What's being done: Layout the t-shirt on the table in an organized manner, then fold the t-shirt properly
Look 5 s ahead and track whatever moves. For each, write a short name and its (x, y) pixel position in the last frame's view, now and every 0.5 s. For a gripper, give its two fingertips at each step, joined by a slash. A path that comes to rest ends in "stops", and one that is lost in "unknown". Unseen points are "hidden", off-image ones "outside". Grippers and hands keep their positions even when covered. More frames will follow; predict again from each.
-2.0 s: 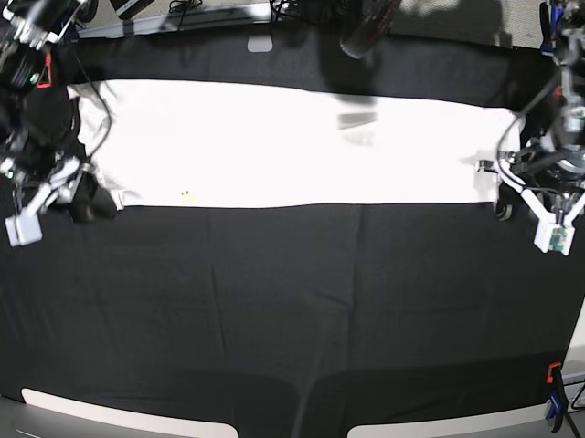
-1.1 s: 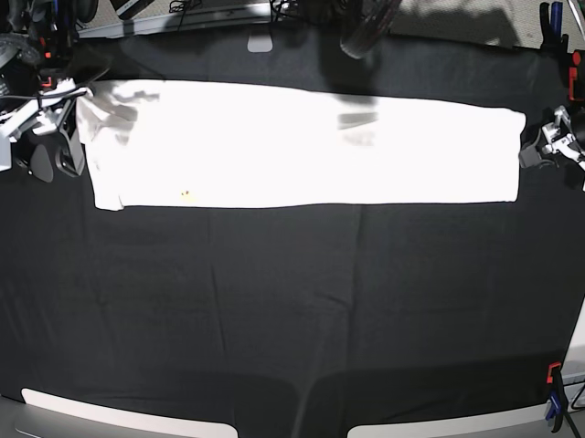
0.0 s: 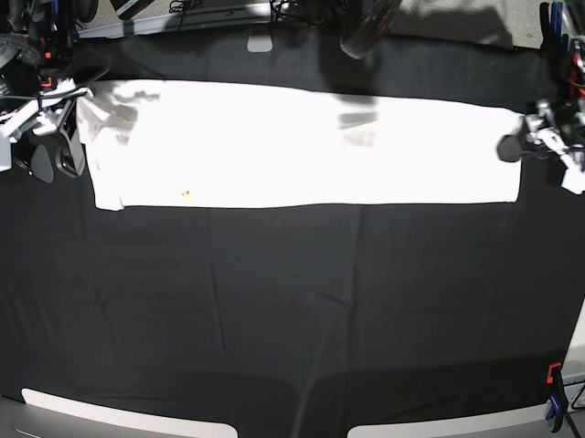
white t-shirt: (298, 148) (298, 148) (298, 148) (298, 148) (301, 148) (315, 147) (302, 145) (273, 144) (267, 143) stops
robot's left gripper: (510, 146)/(498, 148) (492, 146)/(482, 148) (507, 158)/(506, 158) (508, 156)/(501, 157) (504, 165)/(502, 166) (537, 167)/(536, 167) (493, 196)/(491, 196) (362, 153)/(360, 152) (359, 177)/(343, 167) stops
robot's right gripper: (75, 174)/(49, 180) (75, 174)/(49, 181) (75, 174)/(49, 181) (75, 174)/(49, 181) (75, 174)/(49, 181) (75, 174)/(49, 181) (74, 175)/(48, 182) (74, 175)/(48, 182) (83, 178)/(44, 189) (59, 181)/(31, 179) (105, 151)/(88, 144)

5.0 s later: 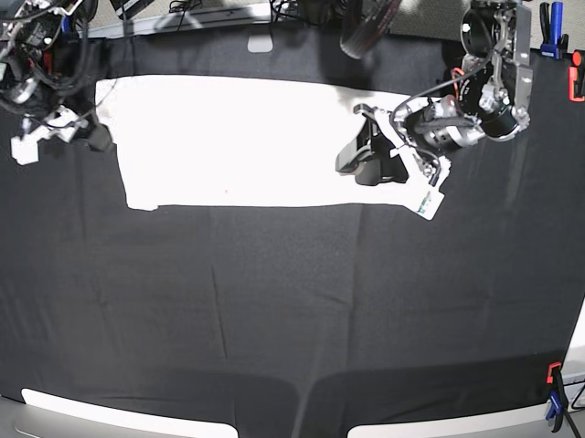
white t-shirt: (267, 143) (249, 147) (231, 150) (209, 158) (187, 177) (221, 180) (234, 183) (247, 186) (257, 190) (261, 189) (265, 187)
robot's left gripper: (359, 177)/(343, 167) (359, 177)/(343, 167) (359, 177)/(343, 167) (359, 170)/(343, 160) (359, 170)/(343, 160) (359, 170)/(343, 160) (359, 170)/(343, 160) (359, 170)/(343, 160) (359, 170)/(343, 160) (359, 170)/(343, 160) (380, 191)/(362, 183)
robot's right gripper: (105, 151)/(88, 144) (155, 157)/(141, 152) (167, 148)/(165, 148) (78, 174)/(76, 174) (83, 208)/(82, 207) (169, 223)/(167, 223) (228, 229)/(227, 229) (266, 236)/(265, 236) (293, 242)/(280, 242) (305, 278)/(284, 288) (243, 269)/(220, 278)

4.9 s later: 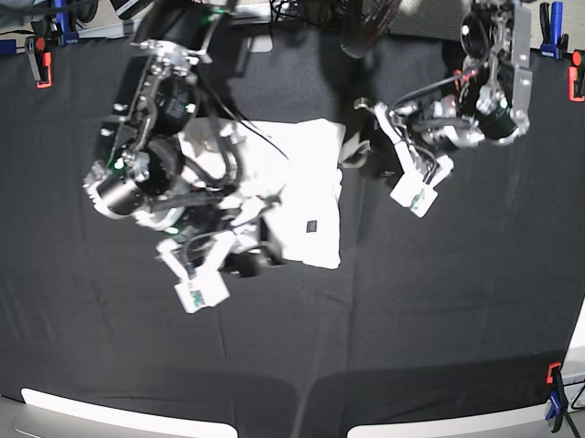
white t-shirt: (265, 187) (265, 187) (266, 186) (271, 188) (265, 177) stops
robot's left gripper: (367, 173)/(350, 163) (338, 220)/(317, 205) (294, 133)/(279, 121) (320, 180)/(305, 168) (321, 185)/(306, 172) (361, 162)/(350, 154) (434, 76)/(423, 68) (444, 29)/(433, 22) outside outside outside
robot's right gripper: (270, 264)/(247, 273) (213, 285)/(192, 290) (229, 241)/(211, 245) (222, 203)/(205, 210) (236, 158)/(218, 166) (193, 142)/(173, 150) (157, 52)/(135, 63) outside outside outside outside

